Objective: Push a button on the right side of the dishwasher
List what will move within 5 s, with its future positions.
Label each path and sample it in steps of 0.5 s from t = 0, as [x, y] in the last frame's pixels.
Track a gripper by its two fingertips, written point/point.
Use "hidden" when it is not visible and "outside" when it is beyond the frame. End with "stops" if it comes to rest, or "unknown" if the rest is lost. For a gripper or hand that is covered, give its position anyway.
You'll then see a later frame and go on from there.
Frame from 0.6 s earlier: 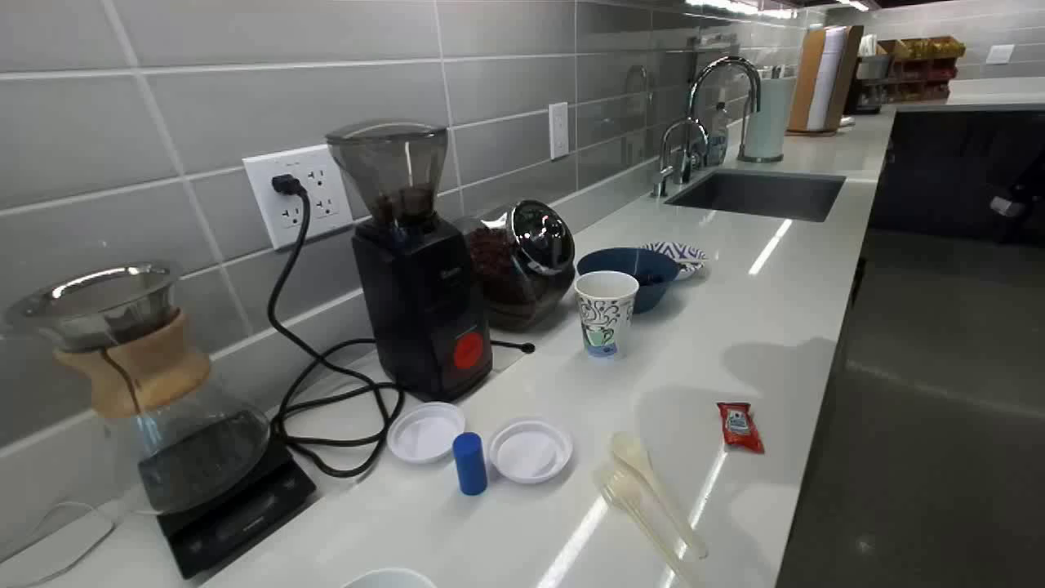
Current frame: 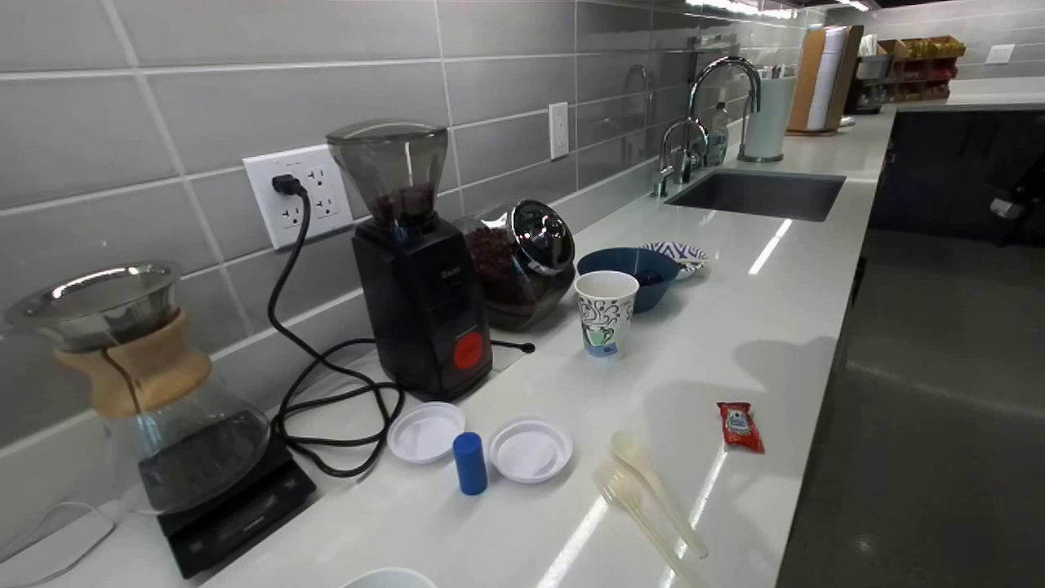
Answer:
gripper: outside/[996, 245] [1043, 265]/[988, 233] [1024, 288]/[991, 247] [1021, 315]/[990, 277] [1015, 315]/[984, 277] [966, 343]/[949, 312] [921, 352]/[917, 342] [891, 360]/[891, 360] [869, 369]/[869, 369] [867, 370]/[867, 370] [853, 372]/[853, 371]

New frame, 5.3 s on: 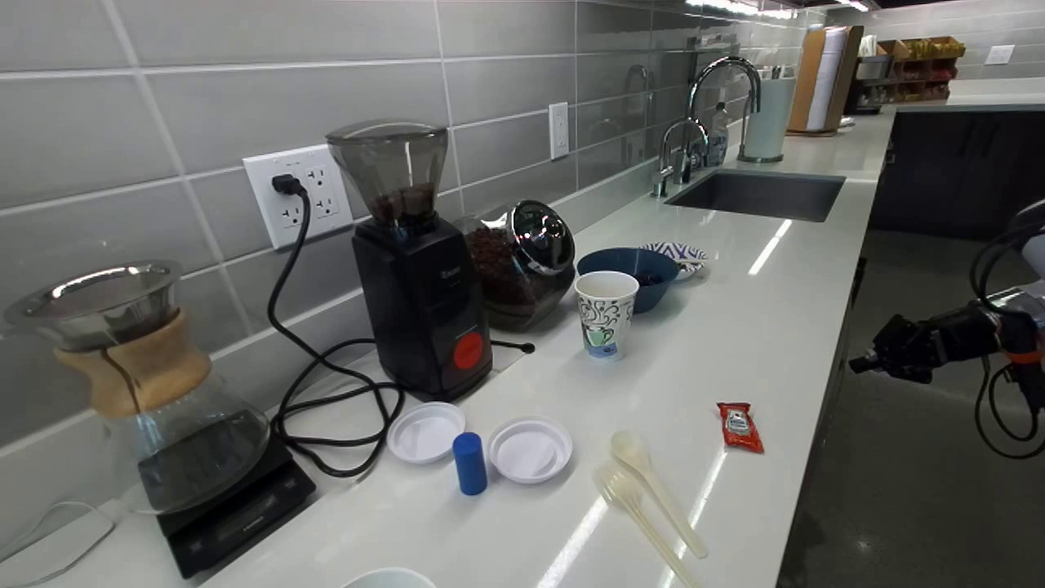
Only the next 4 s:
gripper: [852, 371]/[852, 371] [849, 370]/[849, 370] [848, 369]/[848, 369] [864, 365]/[863, 364] [874, 367]/[873, 367] [876, 371]/[867, 363] [937, 338]/[898, 325] [1031, 273]/[974, 281] outside/[1011, 263]

